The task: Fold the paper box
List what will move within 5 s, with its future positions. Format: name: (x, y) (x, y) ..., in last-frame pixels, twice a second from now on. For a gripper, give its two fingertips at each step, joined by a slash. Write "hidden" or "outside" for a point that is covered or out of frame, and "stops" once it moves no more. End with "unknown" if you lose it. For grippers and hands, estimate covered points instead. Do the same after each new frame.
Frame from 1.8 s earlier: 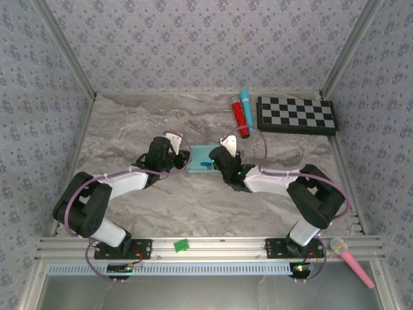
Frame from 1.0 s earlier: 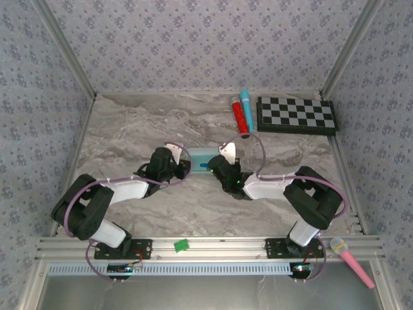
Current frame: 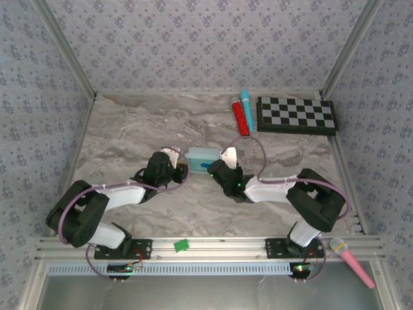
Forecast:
robot's left gripper: (183, 164)/(188, 166) (170, 169)/(182, 171) (145, 168)/(161, 166) (152, 146)/(167, 143) (175, 144)/(186, 142) (184, 150)/(194, 148) (187, 156)/(195, 154) (188, 162)/(194, 160) (187, 165)/(191, 163) (184, 173)/(189, 171) (173, 171)/(186, 168)
robot's right gripper: (224, 163)/(230, 162) (230, 167)/(240, 166) (240, 170)/(253, 170) (252, 159)/(265, 162) (230, 149)/(242, 150) (225, 154)/(236, 156) (224, 159)/(234, 160) (224, 162)/(231, 163) (221, 158)/(225, 159) (211, 152)/(216, 151) (215, 146)/(224, 146)

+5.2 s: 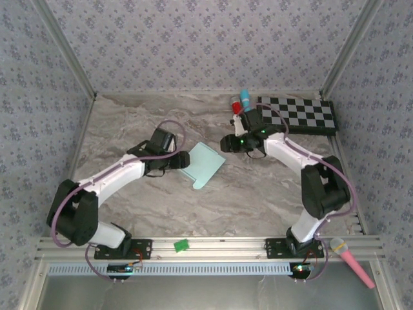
mint green paper box: (201, 165) (201, 165) (203, 166) (209, 168) (209, 168) (209, 167) (209, 163) (208, 160) (208, 157) stops
robot's left gripper: (170, 161)/(185, 160) (178, 157)/(192, 157) (185, 162)/(195, 161) (190, 169)/(200, 168) (188, 166)/(197, 165) (191, 165)/(198, 164) (192, 162)/(199, 161) (194, 159)/(201, 157) (194, 159)/(202, 156) (188, 159)/(196, 156) (187, 158)/(195, 156)
robot's right gripper: (223, 147)/(232, 147) (234, 167)/(244, 168) (229, 167)/(238, 168) (222, 167)/(231, 169) (218, 165)/(226, 167) (214, 165)/(221, 168) (212, 161)/(219, 163) (209, 159)/(217, 160) (203, 151)/(212, 151) (201, 148)/(209, 148) (210, 148)/(220, 149)

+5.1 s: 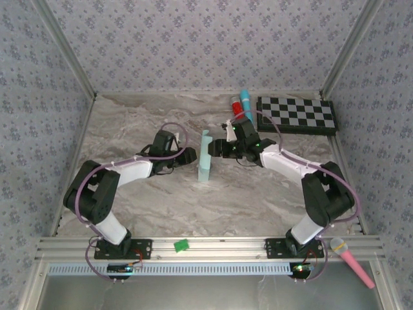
robot's left gripper: (187, 158)/(195, 155) (191, 156)/(199, 154) (190, 156)/(198, 154) (185, 152)/(194, 150) (178, 147)/(193, 146) (189, 143)/(206, 145) (190, 146)/(207, 150) (197, 147)/(211, 152) (198, 149)/(207, 155) (201, 149)/(207, 156) (202, 151)/(205, 159)
robot's right gripper: (209, 150)/(218, 150) (206, 153)/(215, 154) (206, 153)/(215, 155) (206, 152)/(215, 153) (213, 147)/(223, 149) (217, 173)/(223, 174) (204, 174)/(209, 175) (217, 170)/(223, 171) (237, 167)/(244, 169) (239, 168)/(246, 169) (241, 168)/(248, 170)

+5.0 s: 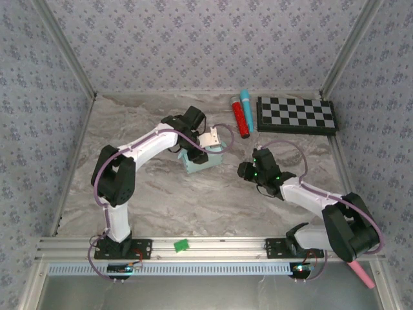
robot's left gripper: (202, 151)/(205, 159) (203, 153)/(203, 164) (204, 149)/(202, 167) (206, 139)/(207, 161) (183, 120)/(199, 139) (159, 143)/(178, 146) (170, 153)/(183, 154) (174, 154)/(185, 154) (177, 153)/(185, 154) stops
robot's right gripper: (241, 168)/(248, 170) (242, 168)/(249, 170) (244, 170)/(250, 172) (243, 166)/(251, 168) (241, 153)/(250, 154) (232, 149)/(241, 147) (226, 153)/(234, 152) (222, 153)/(231, 152) stops

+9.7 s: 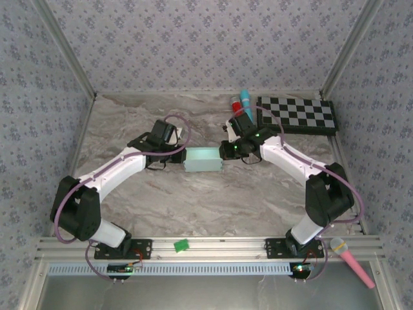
robot's left gripper: (183, 155)/(184, 155) (183, 159)/(184, 159) (182, 159)/(184, 159) (180, 158)/(186, 159) (176, 149)/(184, 150) (173, 148)/(185, 147) (176, 149)/(187, 148) (178, 150)/(187, 149) (179, 152)/(187, 151) (179, 154)/(186, 154) (180, 156)/(186, 155)
robot's right gripper: (222, 155)/(223, 155) (222, 159)/(224, 158) (221, 159)/(225, 159) (221, 156)/(227, 156) (222, 151)/(229, 150) (220, 147)/(228, 147) (220, 148)/(228, 148) (219, 148)/(227, 148) (219, 151)/(227, 151) (219, 153)/(227, 153) (219, 156)/(226, 156)

